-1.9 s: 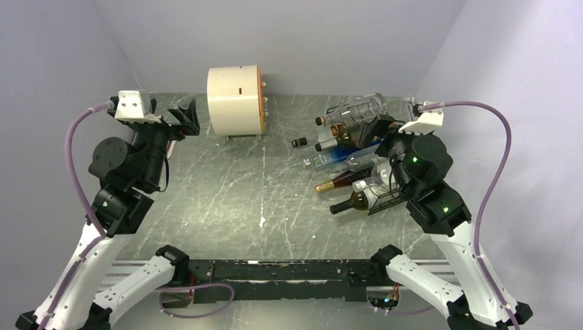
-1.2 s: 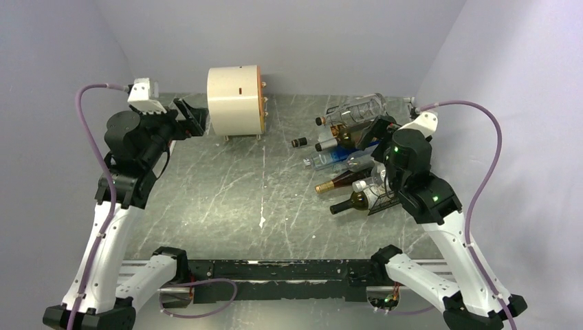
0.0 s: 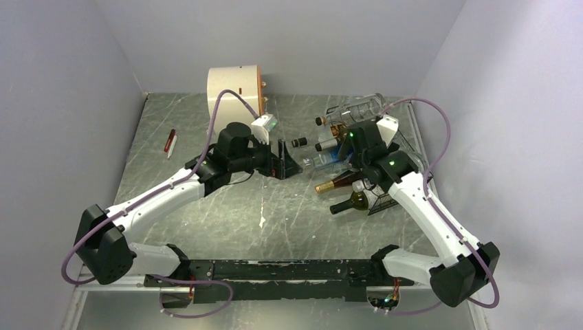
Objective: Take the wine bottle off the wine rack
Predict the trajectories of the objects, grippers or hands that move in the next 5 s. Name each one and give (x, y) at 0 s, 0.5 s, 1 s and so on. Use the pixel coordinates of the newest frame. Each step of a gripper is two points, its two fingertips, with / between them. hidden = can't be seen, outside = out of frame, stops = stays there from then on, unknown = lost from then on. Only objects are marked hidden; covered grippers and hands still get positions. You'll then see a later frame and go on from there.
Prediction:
robot's right gripper: (346, 151)/(373, 163) (357, 170)/(380, 186) (360, 177)/(374, 192) (360, 173)/(371, 190) (361, 172)/(372, 189) (362, 174)/(370, 187) (369, 177)/(374, 186) (375, 176)/(380, 184) (378, 177)/(383, 185) (372, 178)/(378, 186) (364, 179)/(369, 186)

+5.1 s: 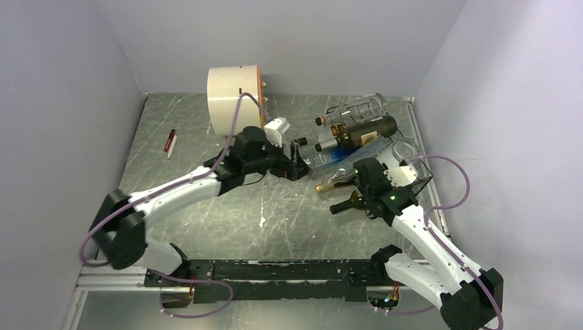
small clear glass bottle: (359, 160) (351, 168) (339, 178) (334, 181) (326, 184) (310, 193) (303, 197) (292, 206) (271, 223) (253, 227) (251, 228)
large clear bottle with silver cap: (394, 160) (394, 161) (394, 162) (395, 168) stops
robot's left gripper: (294, 165)/(312, 172) (329, 180)/(339, 187) (332, 178)/(346, 189) (335, 182)/(346, 192) (325, 179)/(341, 195) (303, 195)/(318, 214) (303, 211)/(315, 229) (294, 215)/(303, 228) (280, 218)/(290, 230) (256, 222)/(268, 225) (251, 228)/(262, 227)
robot's right gripper: (364, 178)/(369, 185) (365, 179)/(370, 187) (365, 179)/(372, 187) (362, 170)/(378, 190) (365, 166)/(384, 187) (358, 157)/(383, 170) (343, 159)/(371, 163) (338, 161)/(366, 161) (311, 175)/(332, 166) (277, 201)/(291, 182) (271, 229)/(270, 199)

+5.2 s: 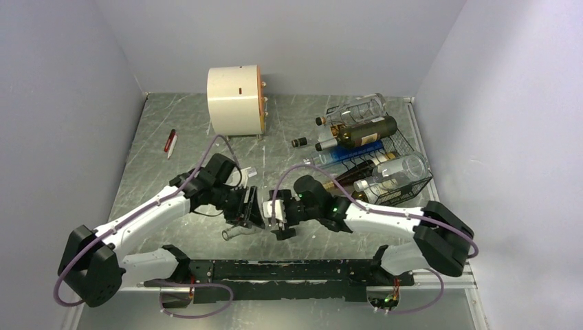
small clear glass bottle: (251, 228) (252, 224) (260, 202) (264, 184) (258, 176) (243, 169) (211, 158) (186, 151) stops
robot's left gripper: (253, 227)/(264, 226) (251, 223)/(266, 222) (239, 181)/(261, 182) (244, 171)/(261, 170) (248, 159)/(254, 159) (233, 153)/(242, 152) (190, 132)/(198, 130) (164, 124)/(173, 121) (168, 125)/(176, 123) (160, 125)/(187, 118) (151, 115)/(180, 108)
robot's right gripper: (270, 231)/(266, 204) (261, 226)/(260, 208) (263, 210)/(269, 194) (254, 192)/(263, 177) (253, 193)/(262, 179) (248, 193)/(264, 171) (262, 186)/(281, 166) (271, 177)/(292, 159) (272, 183)/(291, 163) (280, 182)/(301, 164) (291, 163)/(315, 145)

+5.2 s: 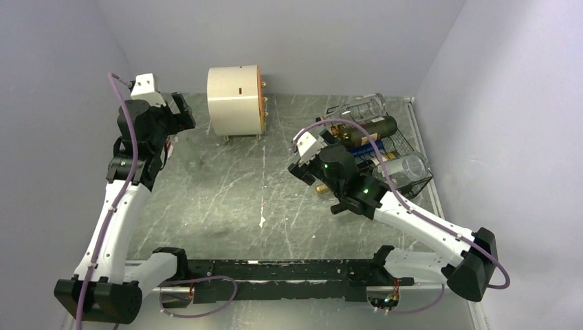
dark green wine bottle with brown label: (362, 134) (362, 134) (362, 134) (362, 134) (362, 132) (362, 130) (358, 130) (354, 130) (342, 131) (323, 133) (269, 142)
robot's left gripper: (159, 113)/(190, 108) (162, 113)/(193, 110) (178, 115)/(208, 116) (180, 115)/(209, 116) (178, 116)/(208, 117) (179, 116)/(208, 117) (179, 116)/(208, 117) (177, 116)/(207, 116) (177, 116)/(206, 116) (177, 116)/(206, 116) (162, 117)/(193, 114)
robot's right gripper: (303, 162)/(324, 141) (330, 164)/(341, 139) (334, 160)/(342, 137) (329, 157)/(335, 135) (327, 148)/(332, 132) (330, 132)/(334, 125) (335, 128)/(340, 122) (336, 122)/(342, 116) (327, 123)/(333, 117) (300, 121)/(307, 113) (226, 150)/(231, 141)

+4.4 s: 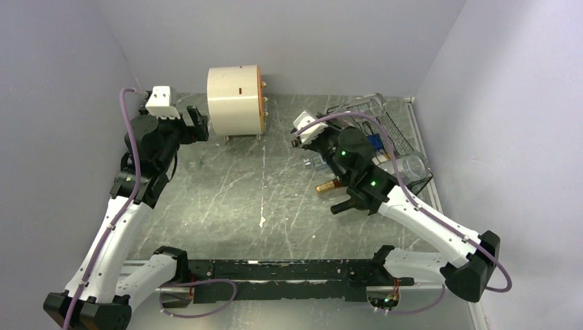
dark green wine bottle with brown label: (330, 132) (276, 141) (223, 150) (206, 148) stops
robot's left gripper: (177, 116)/(206, 116) (166, 116)/(196, 114) (141, 125)/(172, 116) (139, 124)/(170, 115) (138, 125)/(170, 115) (139, 124)/(170, 115) (139, 124)/(171, 115) (148, 124)/(179, 116) (156, 123)/(187, 117) (159, 123)/(189, 117) (163, 123)/(193, 118)
robot's right gripper: (309, 120)/(316, 112) (231, 148)/(237, 139) (199, 138)/(206, 132) (191, 126)/(199, 121) (194, 126)/(201, 122) (192, 126)/(203, 119) (188, 125)/(210, 112) (226, 148)/(251, 128) (267, 163)/(288, 142) (299, 139)/(317, 119) (340, 173)/(353, 147)

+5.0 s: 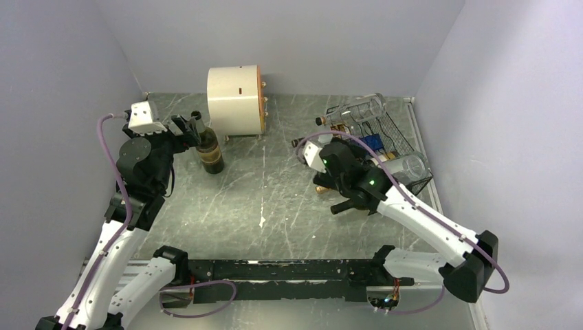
robot's right gripper: (341, 174)/(354, 148) (367, 199)/(370, 172) (373, 194)/(375, 171) (372, 191)/(373, 173) (372, 190)/(373, 173) (367, 170)/(368, 162) (361, 163)/(365, 154) (368, 171)/(372, 155) (372, 169)/(375, 153) (367, 165)/(373, 149) (362, 170)/(370, 154)

